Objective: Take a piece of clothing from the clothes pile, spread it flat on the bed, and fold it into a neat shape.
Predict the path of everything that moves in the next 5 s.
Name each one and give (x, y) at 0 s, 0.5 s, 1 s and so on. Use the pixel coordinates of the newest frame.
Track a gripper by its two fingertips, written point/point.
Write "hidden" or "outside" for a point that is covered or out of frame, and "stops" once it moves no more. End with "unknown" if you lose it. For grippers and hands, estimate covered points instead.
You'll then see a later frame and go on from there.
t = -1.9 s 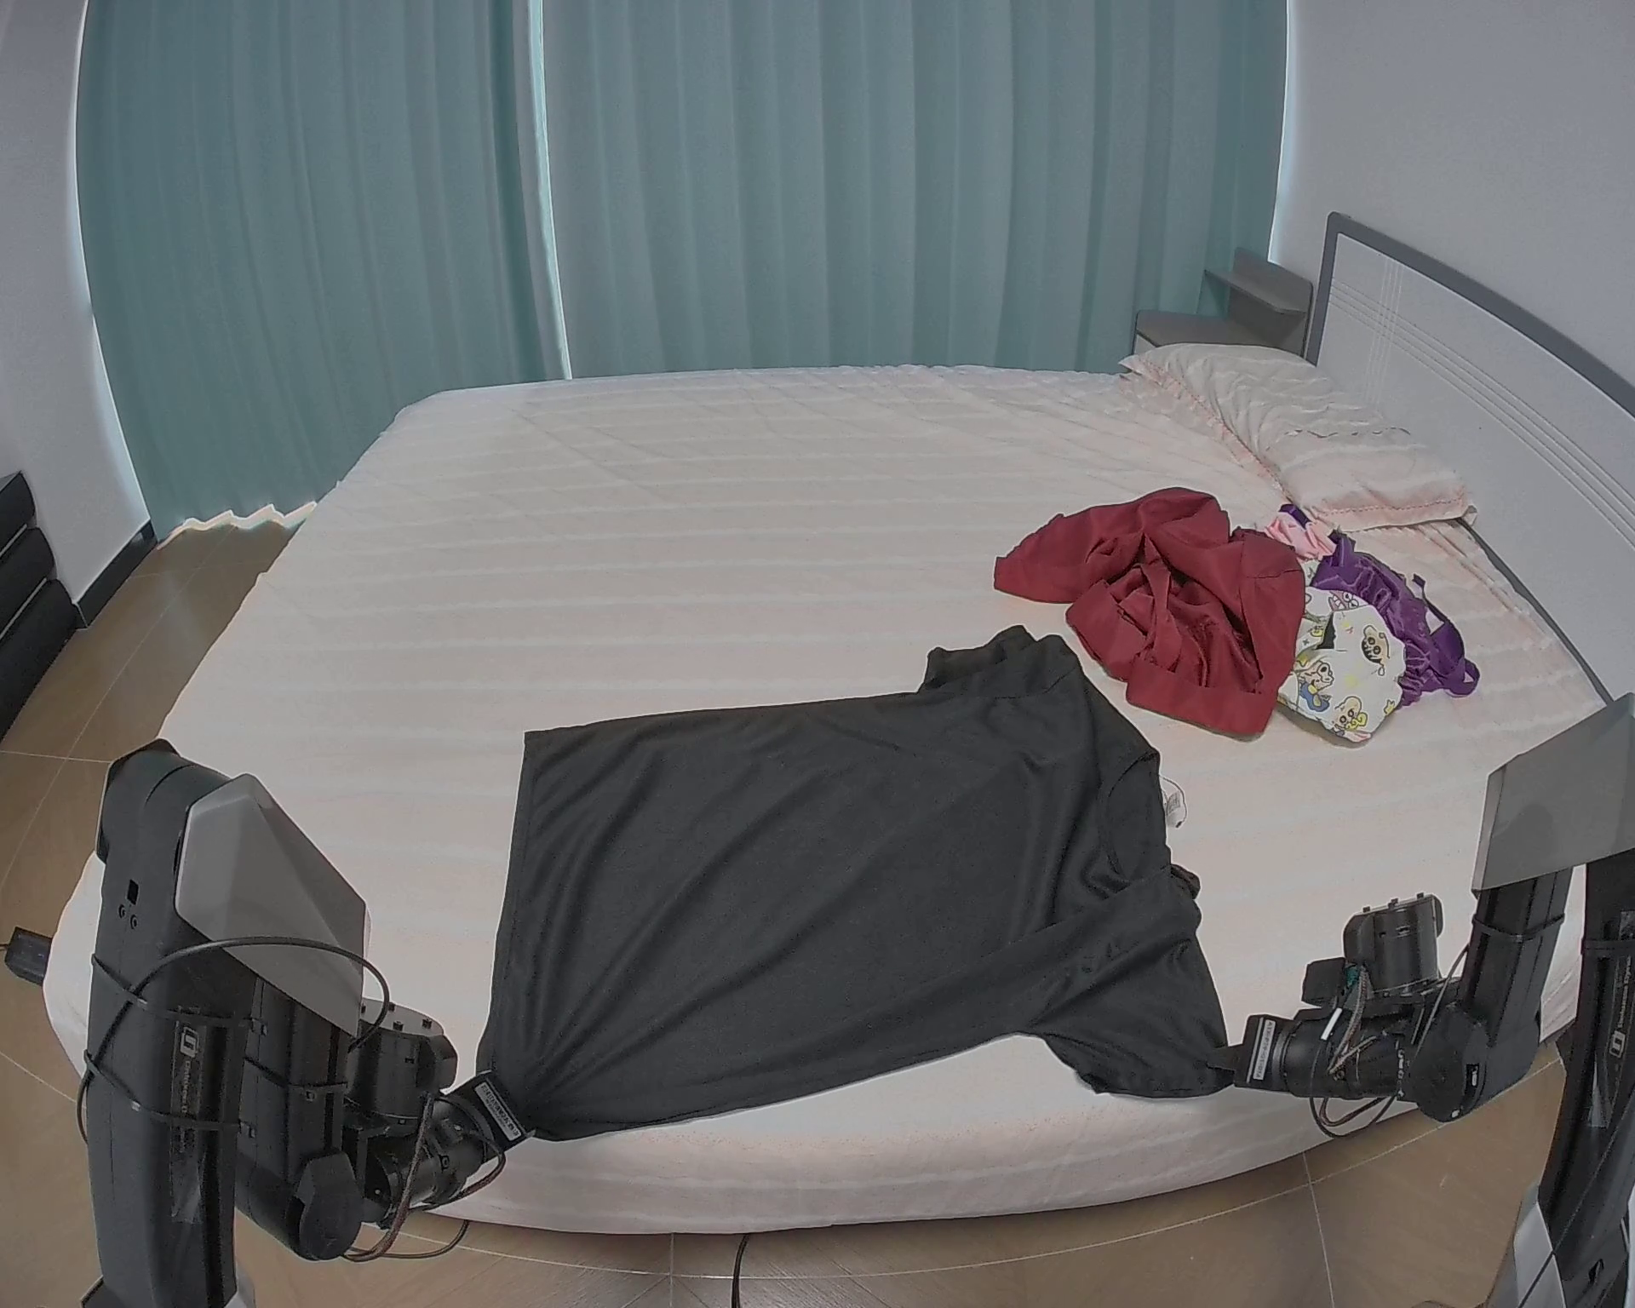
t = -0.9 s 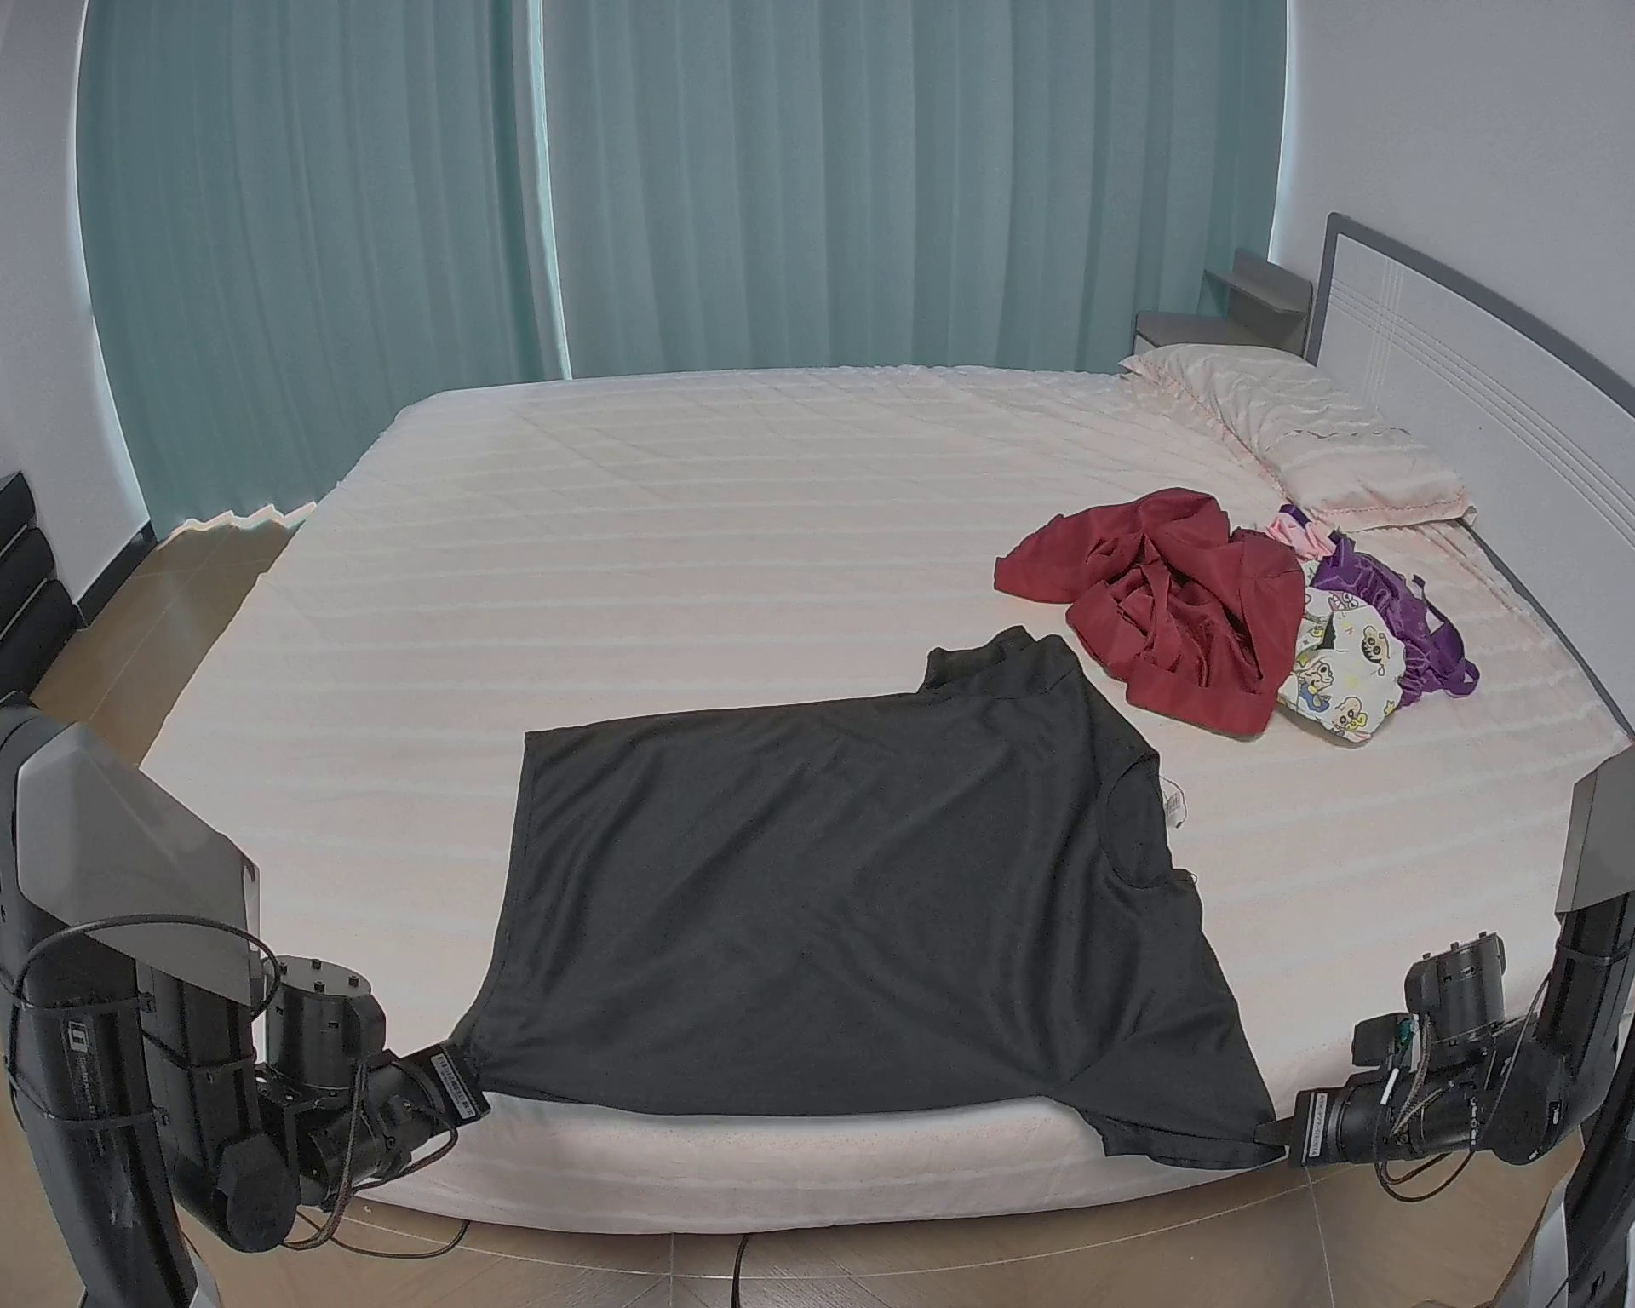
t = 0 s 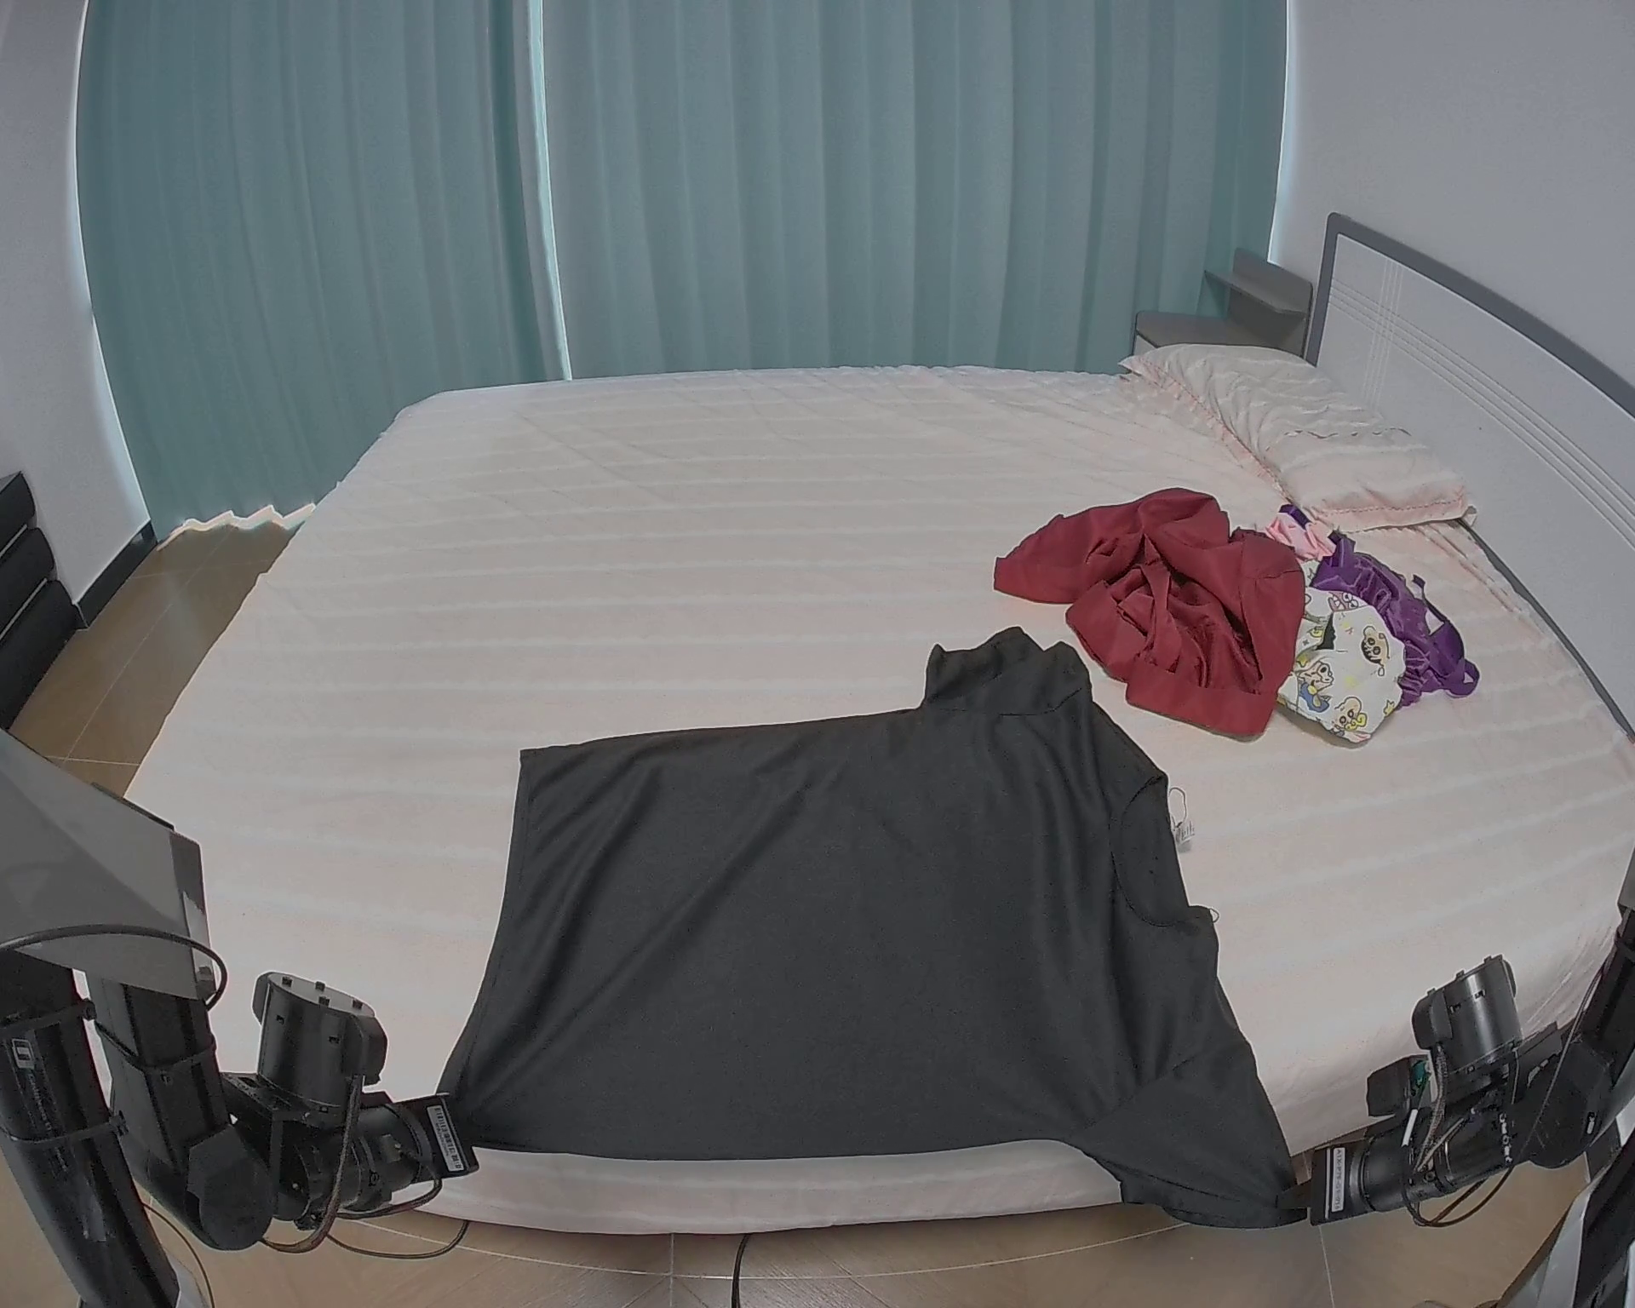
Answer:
black T-shirt: (871, 940) (871, 961) (872, 934) (874, 899) (875, 887) stops
robot's left gripper: (445, 1129)/(451, 1128) (431, 1182)/(438, 1181) (422, 1112)/(429, 1111) (421, 968)/(427, 965) (434, 917)/(439, 914) (467, 895)/(473, 892) (495, 883)/(500, 880) (483, 898)/(488, 894) (488, 893)/(495, 888) (448, 942)/(532, 879) (485, 979)/(552, 883)
robot's right gripper: (1283, 1197)/(1288, 1197) (1289, 1199)/(1294, 1198) (1306, 1069)/(1311, 1069) (1302, 922)/(1307, 922) (1275, 851)/(1280, 852) (1242, 812)/(1247, 814) (1205, 803)/(1210, 805) (1181, 801)/(1186, 803) (1167, 795)/(1174, 798) (1124, 771)/(1198, 834) (1085, 789)/(1157, 863)

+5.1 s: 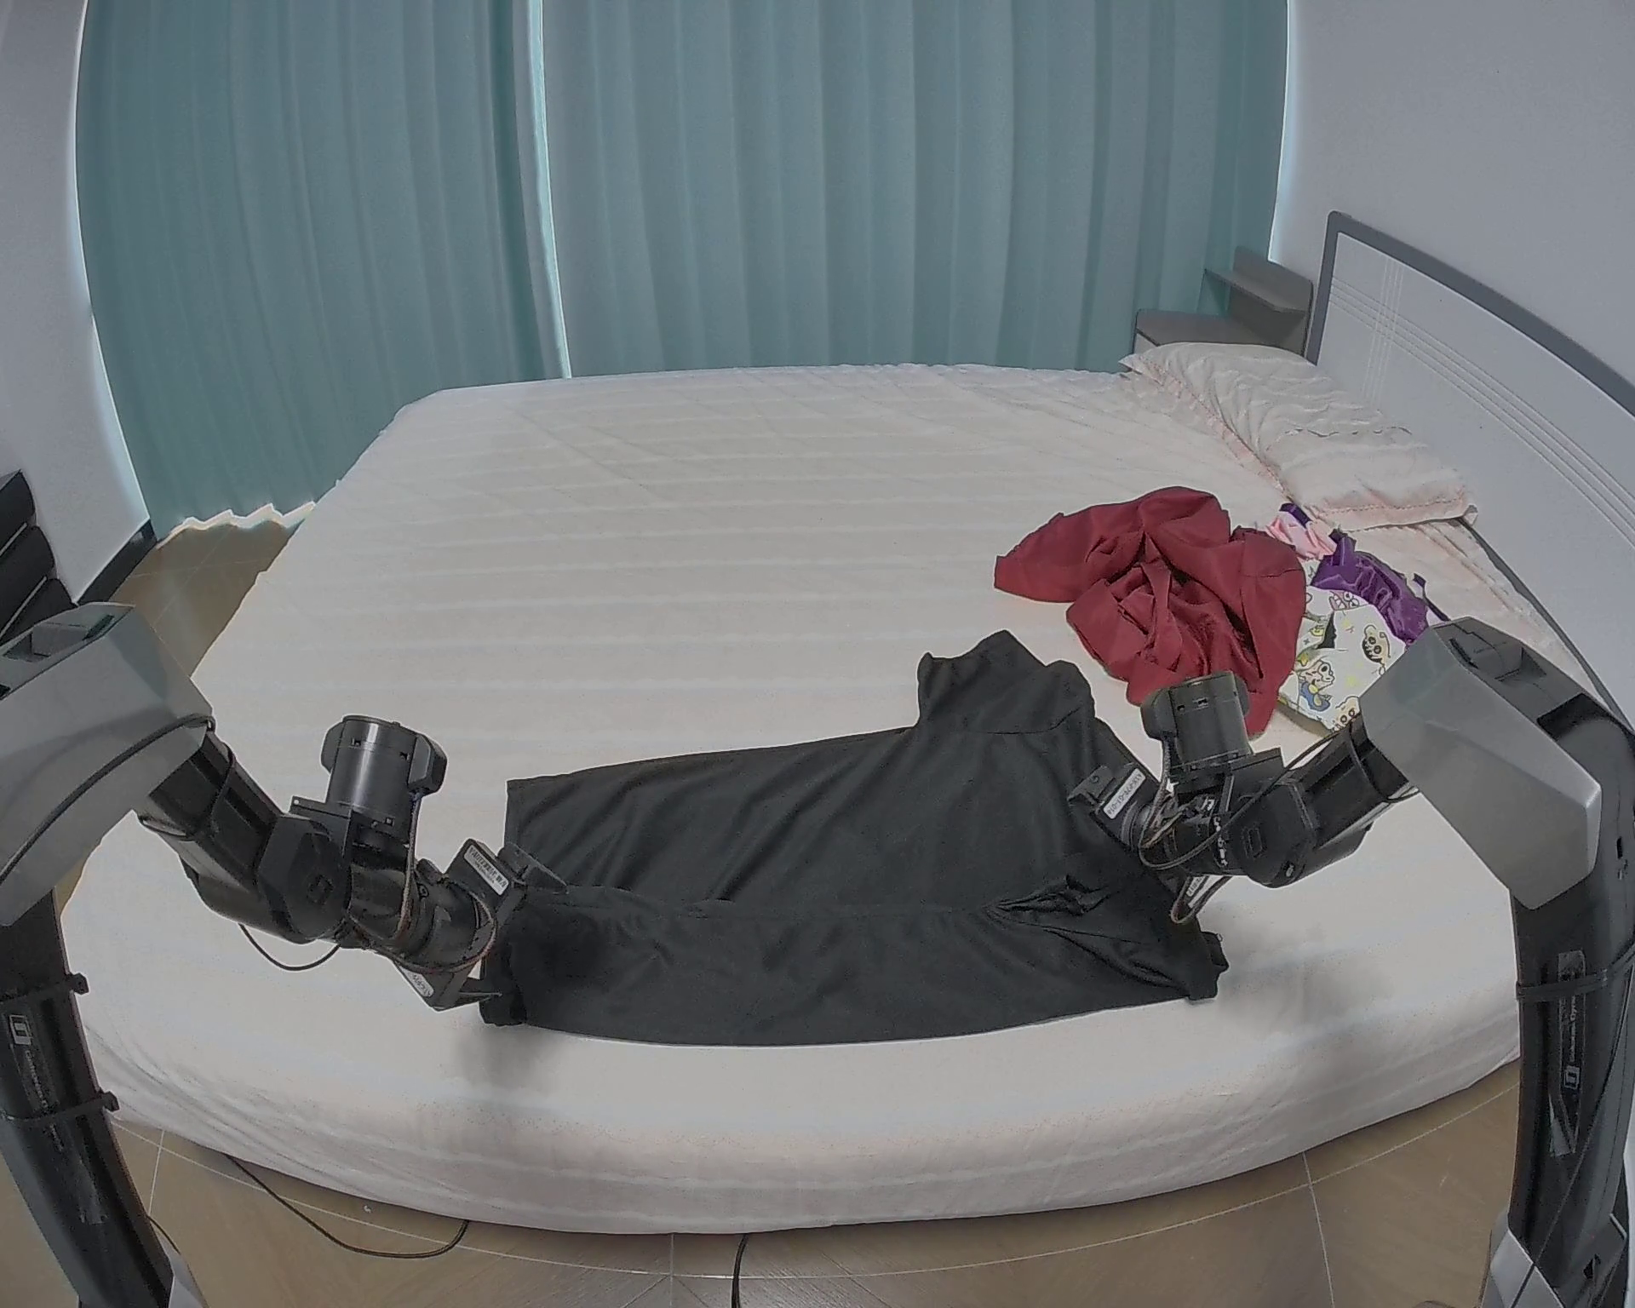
robot's left gripper: (492, 986)/(559, 890) (505, 1014)/(574, 923) stops
robot's right gripper: (1081, 798)/(1153, 870) (1096, 807)/(1164, 879) (1132, 834)/(1136, 838) (1130, 803)/(1183, 858) (1105, 786)/(1171, 856) (1108, 804)/(1149, 847) (1135, 832)/(1138, 835) (1140, 791)/(1144, 795) (1166, 808)/(1170, 812) (1180, 859)/(1185, 864) (1180, 932)/(1214, 952)

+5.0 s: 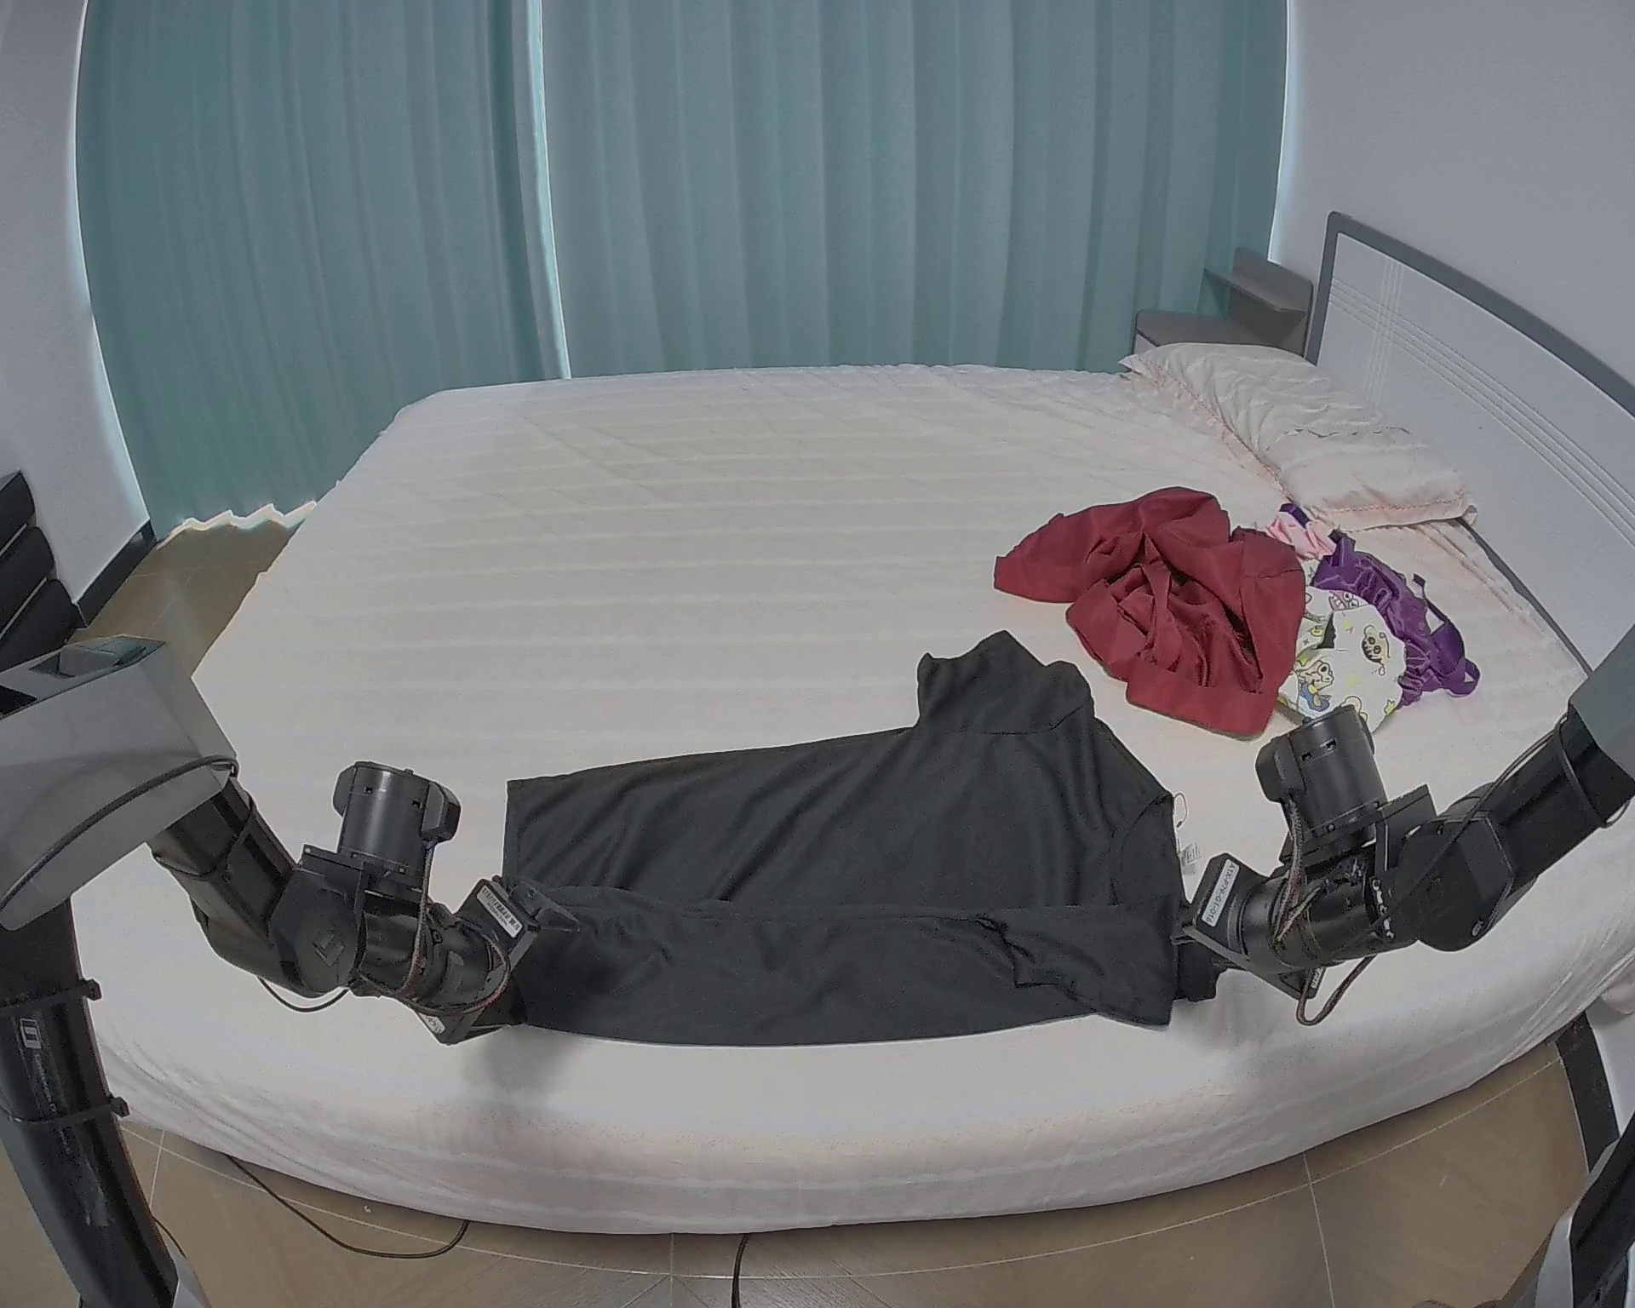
black T-shirt: (863, 881) (863, 881) (863, 881) (863, 888) (863, 930) (865, 967) (866, 989) stops
robot's left gripper: (504, 1018)/(573, 927) (506, 1013)/(574, 922) (502, 1009)/(566, 916) (486, 996)/(549, 901) (485, 997)/(549, 902) (440, 1054)/(535, 1005) (442, 1088)/(537, 1049) (477, 1102)/(493, 1098) (459, 1128)/(465, 1127) (427, 1116)/(529, 1095) (433, 1057)/(527, 1027)
robot's right gripper: (1180, 932)/(1214, 952) (1140, 914)/(1235, 970) (1143, 916)/(1228, 979) (1165, 918)/(1244, 982) (1167, 915)/(1247, 979) (1167, 924)/(1251, 980) (1153, 951)/(1240, 1000) stops

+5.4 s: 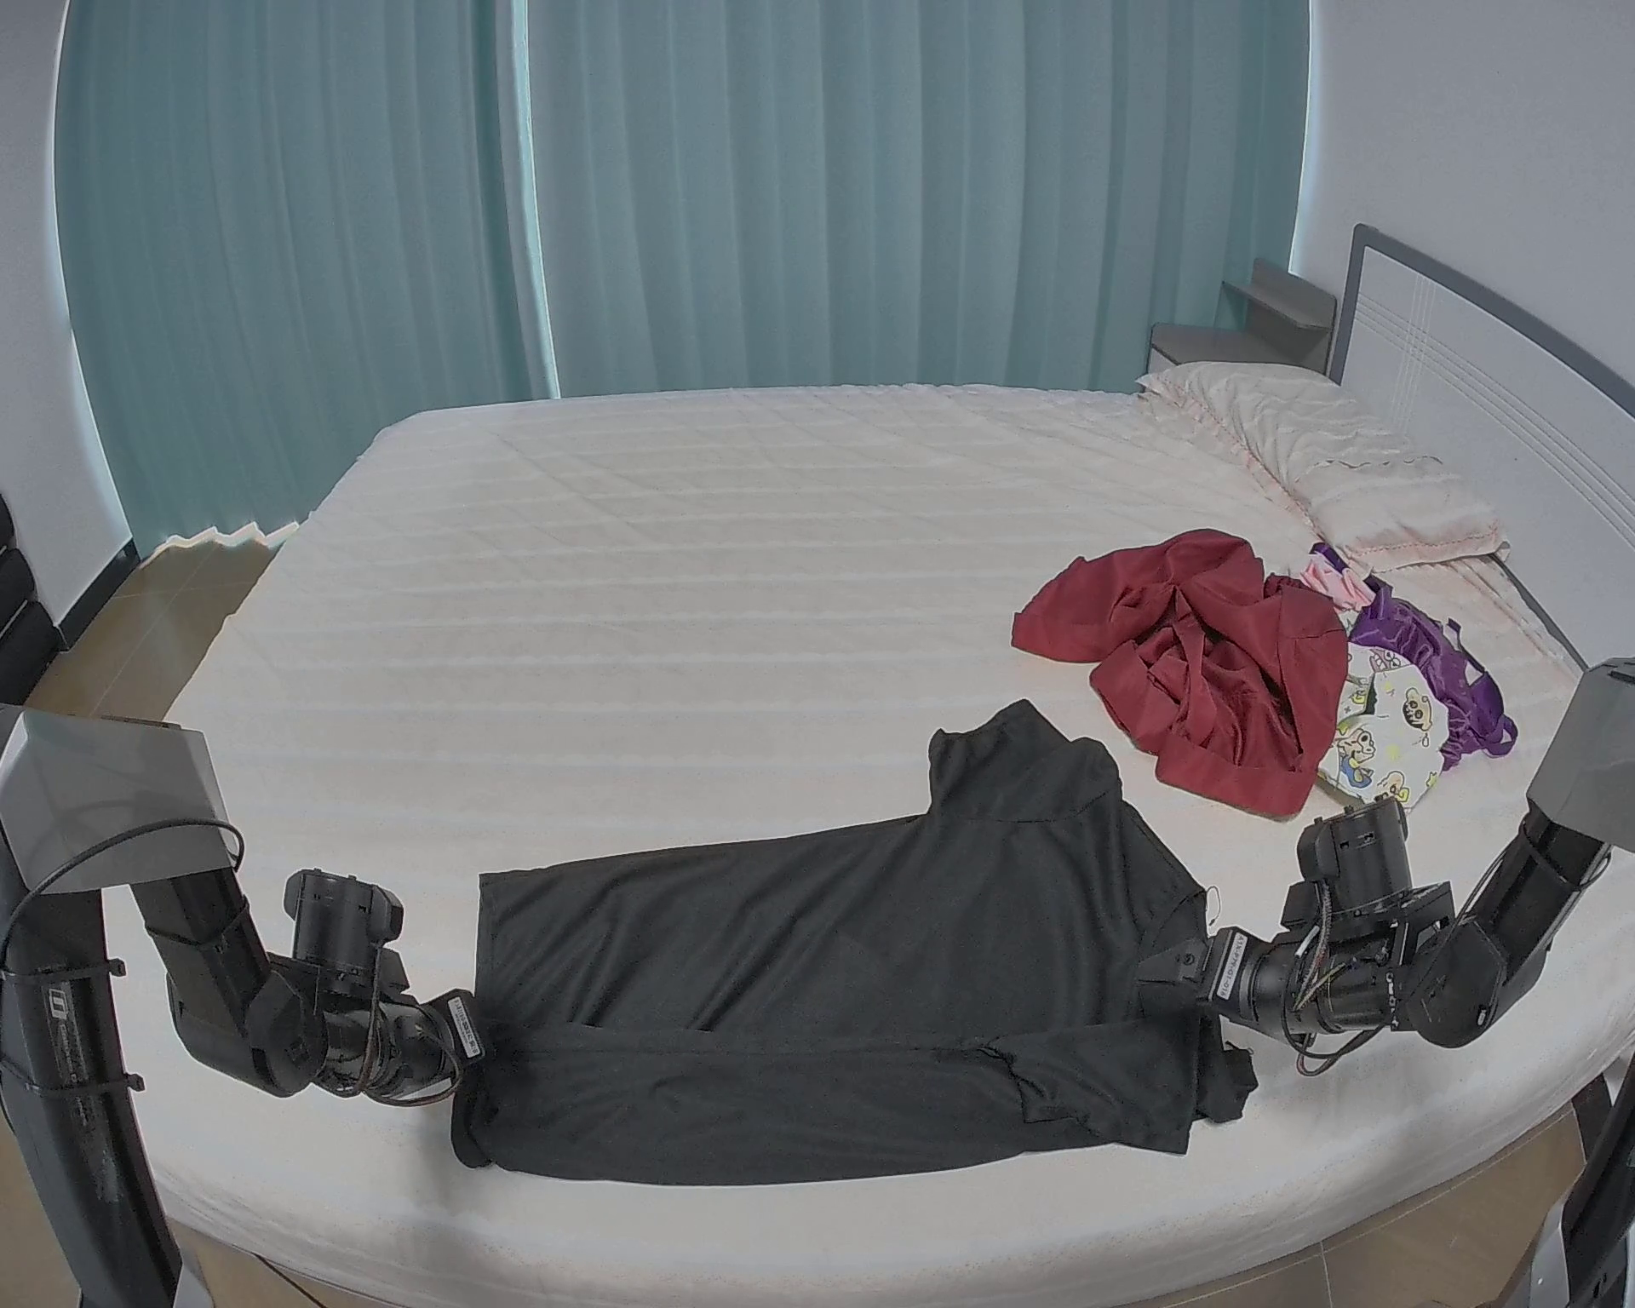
robot's left gripper: (483, 1051)/(488, 1049) (488, 1038)/(494, 1035) (488, 1037)/(493, 1034) (488, 1036)/(493, 1033) (486, 1034)/(491, 1030) (477, 1027)/(482, 1024) (479, 1026)/(484, 1023) (486, 1025)/(491, 1022) (450, 1050)/(531, 994) (457, 1031)/(521, 958) (448, 1014)/(508, 937)
robot's right gripper: (1143, 970)/(1232, 1011) (1117, 977)/(1204, 997) (1126, 996)/(1207, 1011) (1152, 1022)/(1180, 1026) (1183, 977)/(1188, 978) (1182, 947)/(1186, 949) (1174, 946)/(1178, 947) (1176, 944)/(1180, 946) (1145, 930)/(1195, 945) (1149, 904)/(1215, 952) (1042, 974)/(1116, 1031)

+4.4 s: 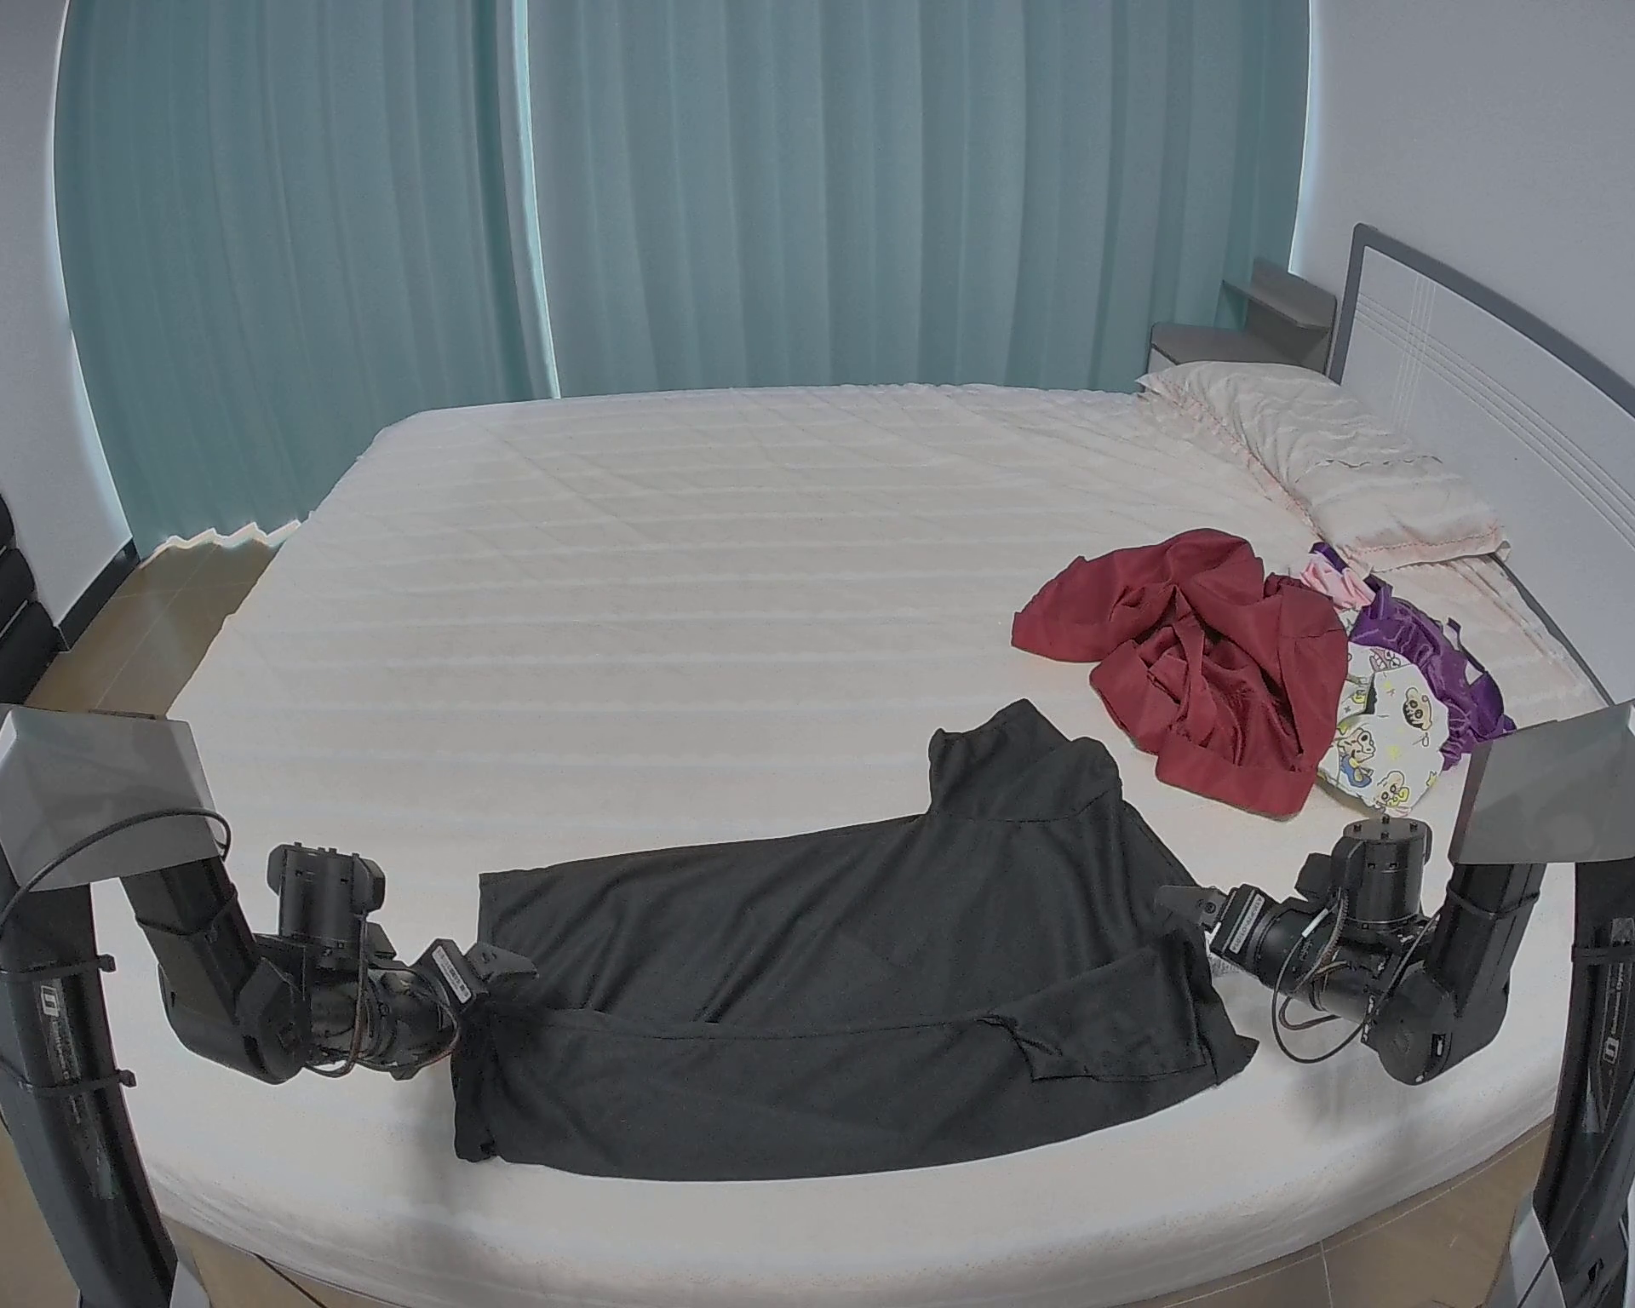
robot's left gripper: (461, 1040)/(529, 971) (448, 1015)/(508, 937) stops
robot's right gripper: (1162, 893)/(1229, 936) (1057, 963)/(1128, 1022) (1026, 1005)/(1103, 1059) (1016, 1036)/(1101, 1084) (1025, 1044)/(1109, 1088) (1082, 1071)/(1087, 1073) (1102, 1079)/(1109, 1081) (1035, 1037)/(1124, 1083) (1054, 1041)/(1105, 1070) (1090, 1056)/(1094, 1059) (1114, 1066)/(1120, 1069)

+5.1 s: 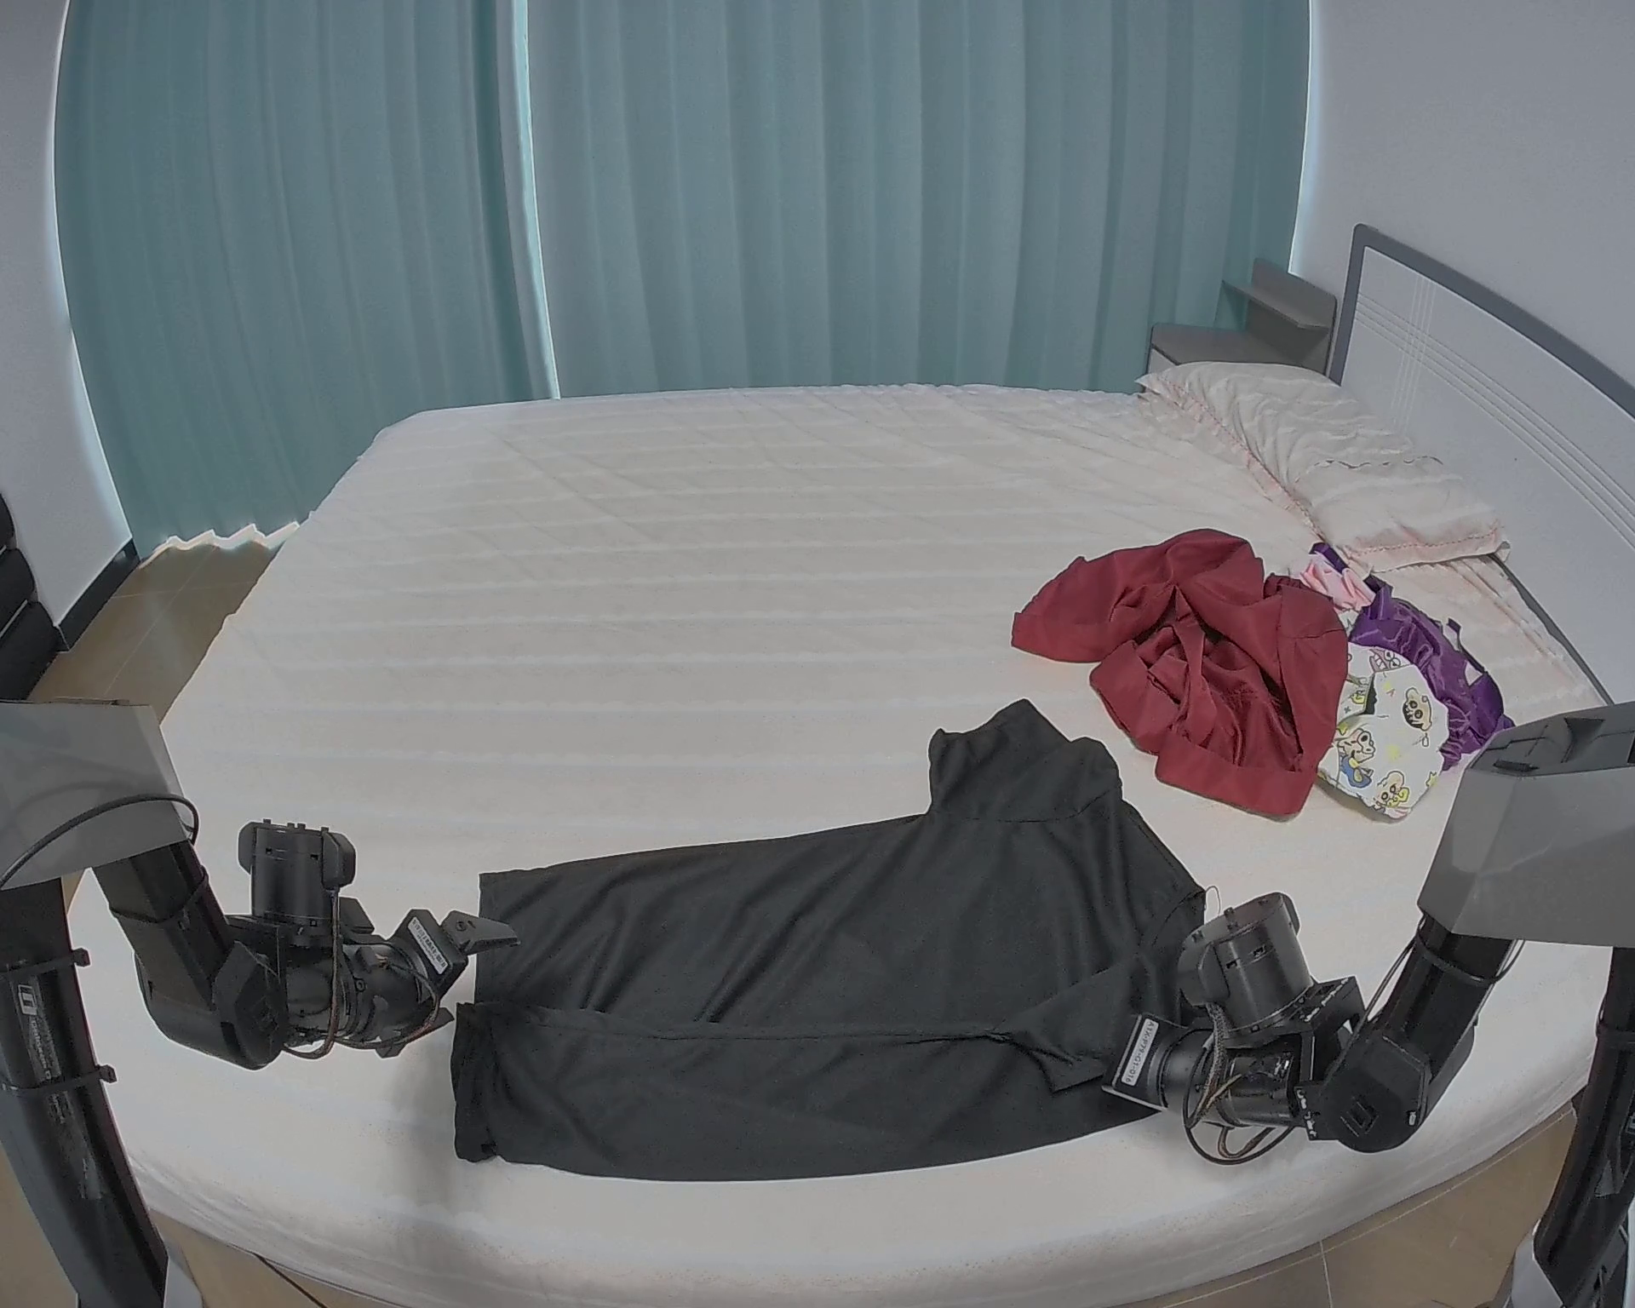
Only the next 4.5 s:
black T-shirt: (861, 984) (861, 984) (861, 984) (861, 984) (861, 989) (861, 1019) (861, 1031) stops
robot's left gripper: (448, 1013)/(510, 938) (448, 1013)/(510, 937) (449, 1014)/(511, 939) (449, 1014)/(511, 939) (441, 1011)/(506, 941) (437, 996)/(500, 926) (441, 1008)/(504, 940) (437, 1012)/(502, 944) (448, 1024)/(517, 959) (425, 953)/(494, 885)
robot's right gripper: (1115, 1064)/(1120, 1066) (1071, 1069)/(1172, 1097) (1098, 952)/(1182, 1006) (1113, 923)/(1188, 981) (1136, 884)/(1205, 948) (1139, 883)/(1208, 946) (1137, 886)/(1207, 948) stops

